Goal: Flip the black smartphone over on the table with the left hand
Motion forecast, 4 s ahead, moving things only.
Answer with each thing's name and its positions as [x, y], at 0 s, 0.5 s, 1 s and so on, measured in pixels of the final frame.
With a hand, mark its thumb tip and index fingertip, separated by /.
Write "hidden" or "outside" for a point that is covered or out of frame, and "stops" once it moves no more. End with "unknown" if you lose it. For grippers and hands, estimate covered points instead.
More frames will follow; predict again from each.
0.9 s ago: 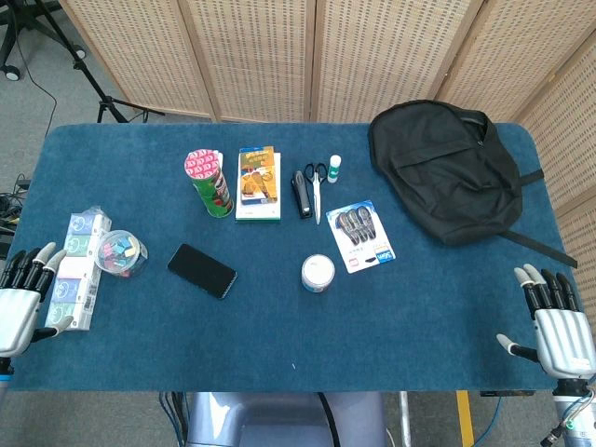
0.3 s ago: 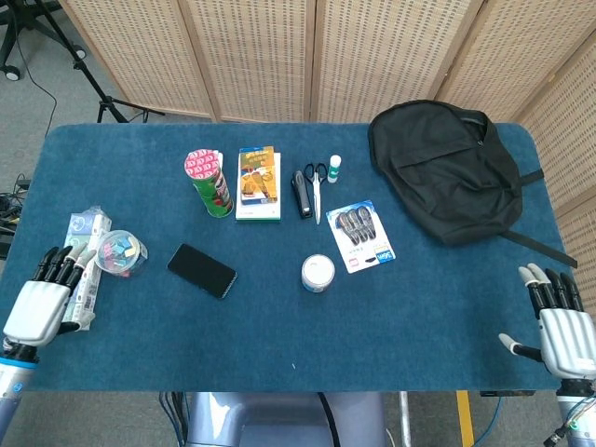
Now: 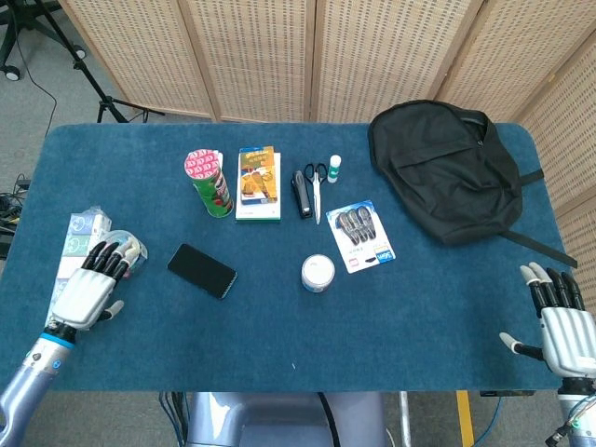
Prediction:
black smartphone with light blue back: [202, 271] [202, 271] [202, 271] [202, 271] [203, 271] [204, 270] [206, 262] [210, 264] [212, 263]
left robot hand: [122, 303]/[139, 249] [167, 292]/[189, 250] [186, 291]/[210, 250] [191, 286]/[213, 246] [195, 284]/[217, 245] [195, 283]/[211, 258] [194, 274]/[210, 253] [199, 262]/[220, 235] [195, 271]/[217, 220]
right robot hand: [501, 334]/[522, 266] [502, 333]/[524, 265] [506, 332]/[530, 264] [509, 329]/[535, 262] stops

